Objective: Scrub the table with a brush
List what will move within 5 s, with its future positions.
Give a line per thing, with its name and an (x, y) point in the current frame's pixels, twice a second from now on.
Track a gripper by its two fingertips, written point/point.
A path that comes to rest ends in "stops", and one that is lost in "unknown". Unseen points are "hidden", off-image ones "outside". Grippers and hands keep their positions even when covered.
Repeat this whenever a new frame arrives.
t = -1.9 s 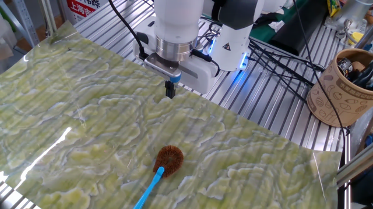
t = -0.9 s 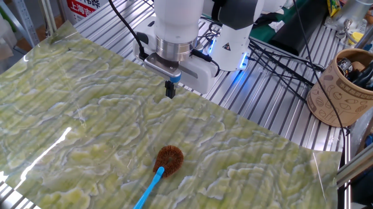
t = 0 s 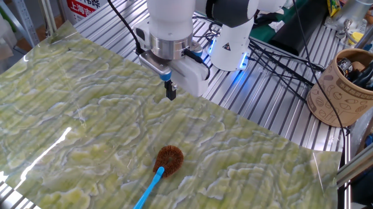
gripper: (170, 98)/(170, 98) (169, 100)/(169, 100) (168, 102)/(168, 102) (167, 103)/(167, 103) (162, 110)/(162, 110) stops

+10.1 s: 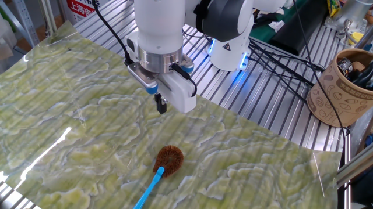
gripper: (161, 111)/(161, 111) (161, 111)/(161, 111) (162, 120)/(162, 120) (161, 129)/(161, 129) (159, 136)/(159, 136) (159, 143)/(159, 143) (158, 145)/(158, 145) (157, 147)/(157, 147) (157, 147)/(157, 147) (157, 147)/(157, 147) (148, 140)/(164, 161)

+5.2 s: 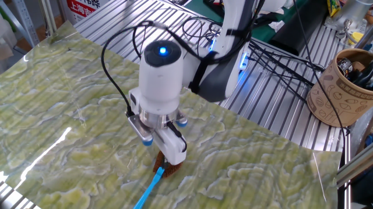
gripper: (147, 144)/(163, 165) (148, 154)/(163, 175) (145, 160)/(161, 182) (143, 166)/(159, 188) (142, 167)/(157, 189) (141, 166)/(156, 190) (142, 166)/(157, 189) (142, 167)/(157, 191) (142, 171)/(157, 195) (141, 178)/(156, 201) (138, 185)/(154, 207)

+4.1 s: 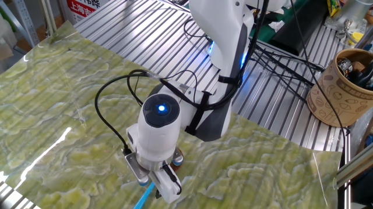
brown scrub brush with blue handle: (157, 178) (157, 180) (157, 181) (157, 182) (158, 184) (158, 185) (156, 185) (152, 183) (136, 182) (127, 181) (121, 182)
gripper: (142, 171)/(157, 195) (141, 178)/(156, 201) (138, 185)/(154, 207) (138, 185)/(154, 207) (138, 185)/(154, 207) (138, 185)/(154, 207) (144, 194)/(145, 196) (137, 191)/(138, 194) (124, 190)/(126, 193) (114, 189)/(116, 192) (109, 191)/(111, 193)

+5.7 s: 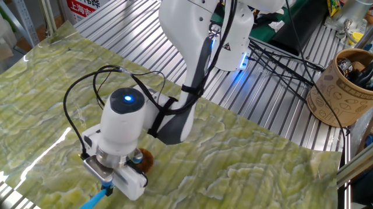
brown scrub brush with blue handle: (117, 181) (112, 177) (112, 177) (104, 169) (99, 163) (103, 166) (112, 170) (126, 176) (134, 178) (141, 178) (133, 176)
gripper: (105, 191)/(107, 193) (101, 188)/(103, 189) (101, 187)/(103, 189) (96, 180)/(98, 182) (89, 171)/(91, 172) (93, 174)/(95, 176) (97, 177)/(99, 178) (114, 184)/(115, 186) (123, 187)/(125, 189) (130, 186)/(132, 188) (123, 185)/(125, 187)

